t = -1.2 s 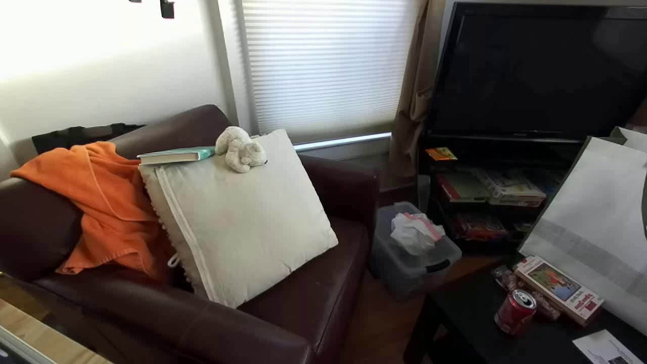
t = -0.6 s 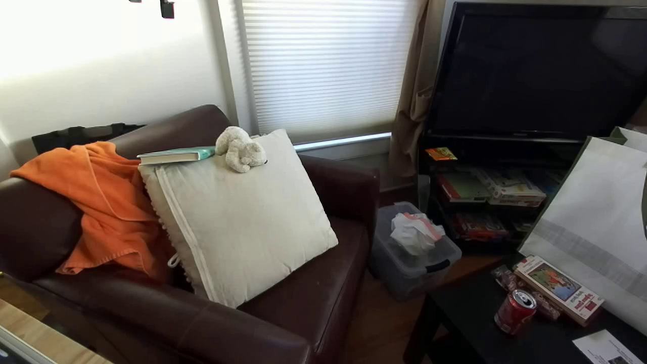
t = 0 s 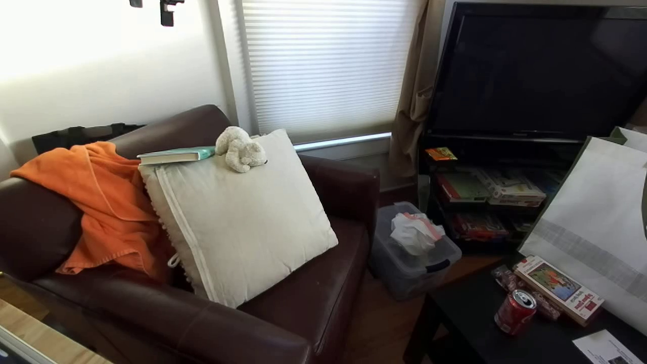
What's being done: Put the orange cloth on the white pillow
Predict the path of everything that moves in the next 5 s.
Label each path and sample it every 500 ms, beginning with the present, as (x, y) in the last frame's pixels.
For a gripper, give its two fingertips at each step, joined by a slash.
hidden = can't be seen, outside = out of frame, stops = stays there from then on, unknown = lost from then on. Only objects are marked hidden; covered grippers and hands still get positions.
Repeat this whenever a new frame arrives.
orange cloth: (103, 207) (103, 207) (103, 207) (103, 207) (103, 207) (103, 207) (103, 207) (104, 207) (106, 205) (107, 190) (90, 149)
gripper: (168, 27)/(139, 11) (167, 68)/(148, 42) (79, 97)/(51, 70) (60, 106)/(19, 93) (75, 111)/(33, 103) (89, 127)/(44, 122) (92, 150)/(49, 156) (89, 159)/(65, 164) (84, 157)/(76, 158) (86, 126)/(79, 127) (51, 76)/(42, 77)

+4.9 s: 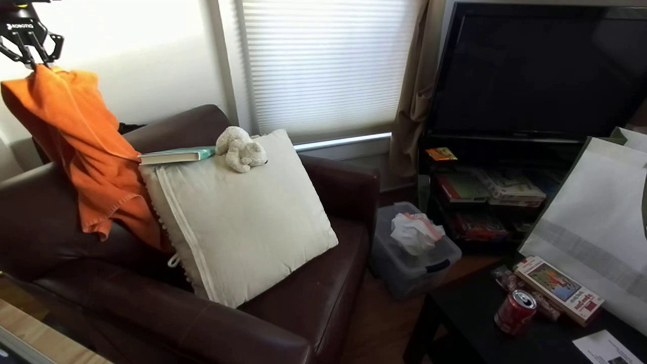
orange cloth: (90, 153) (87, 125) (84, 97) (91, 99) (92, 96) (106, 104) (126, 115) (156, 131) (185, 147) (197, 158) (196, 162)
gripper: (54, 79)/(45, 80) (56, 75)/(47, 76) (49, 5)/(40, 6) outside outside outside outside outside outside (188, 38)/(184, 34) (206, 71)/(202, 68)

